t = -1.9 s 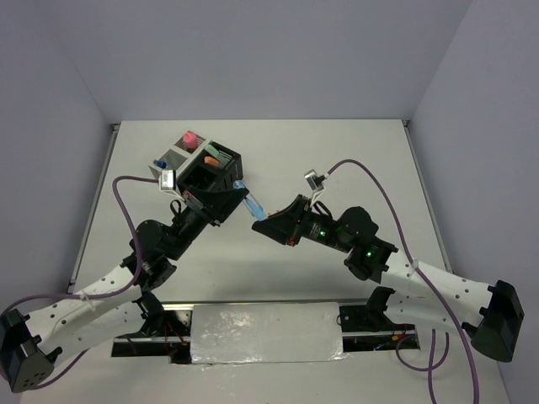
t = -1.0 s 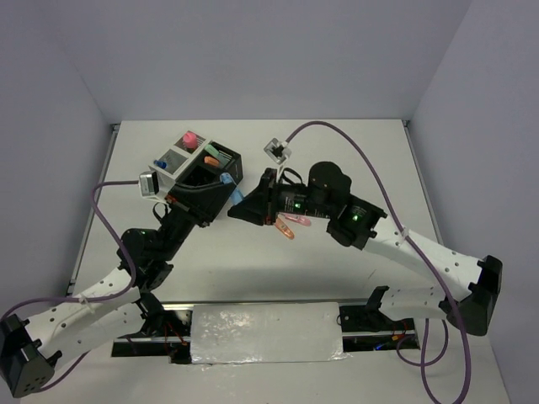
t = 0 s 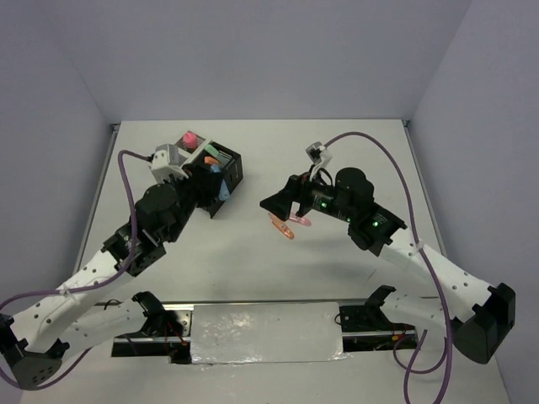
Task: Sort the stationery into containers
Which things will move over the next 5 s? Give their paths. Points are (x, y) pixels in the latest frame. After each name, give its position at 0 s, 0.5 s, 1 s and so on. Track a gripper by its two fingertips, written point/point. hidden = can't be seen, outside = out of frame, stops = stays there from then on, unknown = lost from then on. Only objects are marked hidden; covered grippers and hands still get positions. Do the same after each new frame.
blue translucent pen-shaped item: (221, 183) hidden hidden (203, 186) (204, 187) (204, 188) (204, 188) hidden hidden hidden hidden
orange translucent pen-shaped item: (281, 226) (281, 226) (281, 226) (281, 226) (281, 226) (277, 227) (257, 218) (254, 217) stops
robot's left gripper: (217, 173)/(221, 172) (190, 161)/(193, 159) (189, 164)/(201, 158) (177, 163)/(203, 151) (186, 204)/(212, 206) (186, 212)/(212, 216) (206, 219)/(225, 216) (236, 202)/(249, 201) (246, 199)/(250, 199) (246, 200)/(246, 200) (243, 189)/(243, 189)
robot's right gripper: (260, 202)/(277, 192) (282, 220)/(301, 209) (281, 227)/(300, 215) (273, 217)/(296, 208) (279, 232)/(294, 224) (277, 234)/(283, 230) (256, 227)/(262, 223) (253, 227)/(259, 222) (251, 229)/(258, 225) (250, 234)/(257, 230) (248, 240)/(272, 226)

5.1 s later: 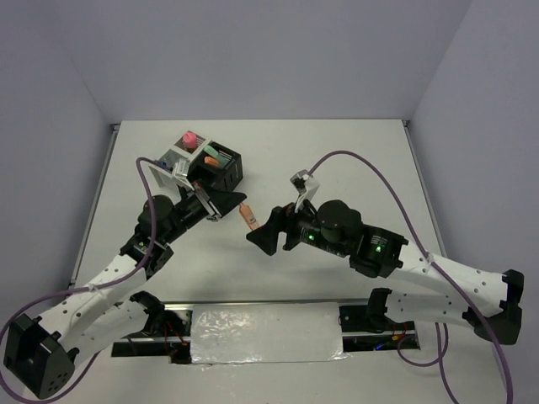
orange translucent pen-shaped item: (249, 217) (247, 217) (247, 218) (250, 221) (250, 218) (254, 223) (255, 224) (254, 223) (248, 218) (237, 209) (233, 202)
robot's left gripper: (244, 194)/(244, 194) (243, 198)/(243, 198) (247, 200)/(247, 200) (250, 206)/(251, 206) (224, 192)/(236, 190) (238, 202)/(248, 203) (250, 200)/(251, 201) (248, 199)/(248, 200) (250, 201)/(250, 202) (234, 193)/(234, 194) (243, 201)/(246, 202)
robot's right gripper: (247, 234)/(268, 222) (249, 227)/(257, 225) (245, 227)/(254, 225) (242, 220)/(246, 220) (248, 220)/(250, 219) (250, 225)/(252, 223) (252, 226)/(254, 224) (250, 224)/(252, 222) (241, 213)/(243, 211) (226, 205)/(228, 203) (242, 192)/(256, 177)

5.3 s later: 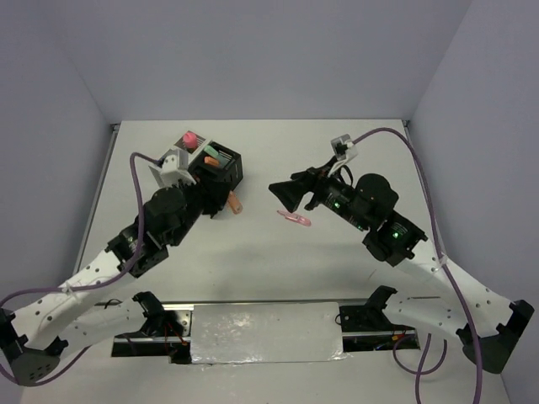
orange translucent pen-shaped item: (231, 198) (200, 173) (200, 176) (205, 181) (205, 181) (205, 181) (205, 181) hidden (205, 181) (205, 181) hidden
pink translucent pen-shaped item: (294, 217) (294, 217) (294, 217) (294, 217) (293, 217) (279, 216) (259, 217) (250, 224) (248, 220) (247, 217) (238, 203)
robot's left gripper: (226, 183)/(230, 182) (185, 160)/(189, 158) (180, 163)/(201, 153) (171, 177)/(196, 167) (176, 202)/(202, 197) (179, 203)/(205, 199) (220, 201)/(235, 199) (232, 193)/(246, 193) (246, 200)/(250, 200) (246, 197)/(249, 197) (240, 204)/(243, 203)
robot's right gripper: (270, 184)/(291, 174) (297, 197)/(320, 189) (288, 210)/(311, 199) (282, 221)/(303, 209) (289, 227)/(303, 214) (291, 225)/(296, 221) (258, 225)/(265, 221) (249, 230)/(255, 226) (245, 223)/(252, 219) (245, 222)/(252, 218) (245, 232)/(252, 226)

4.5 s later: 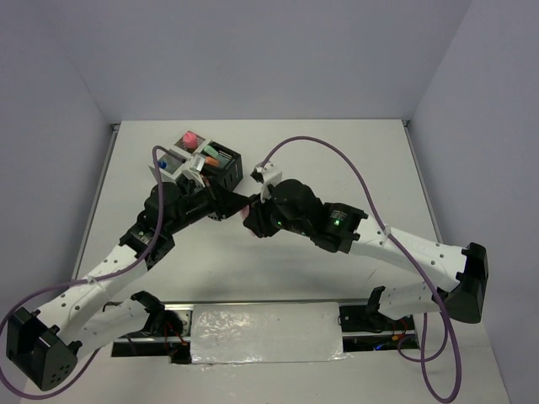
pink translucent pen-shaped item: (248, 218) (238, 204) (235, 198) (240, 204) (240, 204) (239, 200) (236, 195) (234, 193) hidden (227, 199) (228, 200)
robot's left gripper: (246, 197)/(249, 198) (240, 203)/(243, 203) (236, 186)/(238, 185) (244, 194)/(245, 194) (244, 196)/(245, 196) (238, 200)/(248, 197) (243, 208)/(247, 198) (237, 213)/(243, 198) (239, 204)/(241, 190) (222, 190)/(228, 181) (218, 187)/(222, 183)
robot's right gripper: (245, 222)/(252, 218) (245, 231)/(251, 226) (247, 239)/(269, 227) (241, 216)/(250, 215) (237, 216)/(240, 216) (238, 213)/(240, 212) (231, 208)/(233, 208) (232, 206)/(235, 204) (223, 214)/(225, 213) (230, 216)/(232, 215) (234, 219)/(237, 218)

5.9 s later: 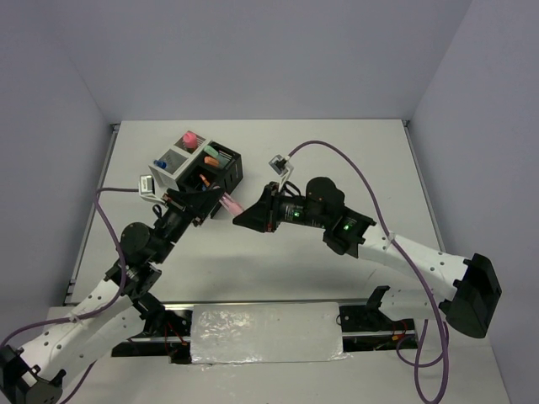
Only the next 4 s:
pink translucent pen-shaped item: (230, 204) (220, 199) (213, 192) (216, 184) (205, 173) hidden (201, 189) stops
robot's left gripper: (223, 190)/(224, 188) (209, 177)/(209, 176) (211, 186)/(213, 184) (212, 175)/(216, 173) (187, 158)/(192, 156) (180, 162)/(194, 155) (153, 173)/(181, 158) (118, 220)/(150, 211) (104, 244)/(137, 234)
robot's right gripper: (233, 219)/(235, 217) (209, 201)/(212, 199) (221, 209)/(223, 207) (237, 185)/(245, 179) (268, 194)/(282, 188) (286, 214)/(299, 203) (311, 206)/(333, 194) (372, 208)/(406, 204) (381, 222)/(416, 221)

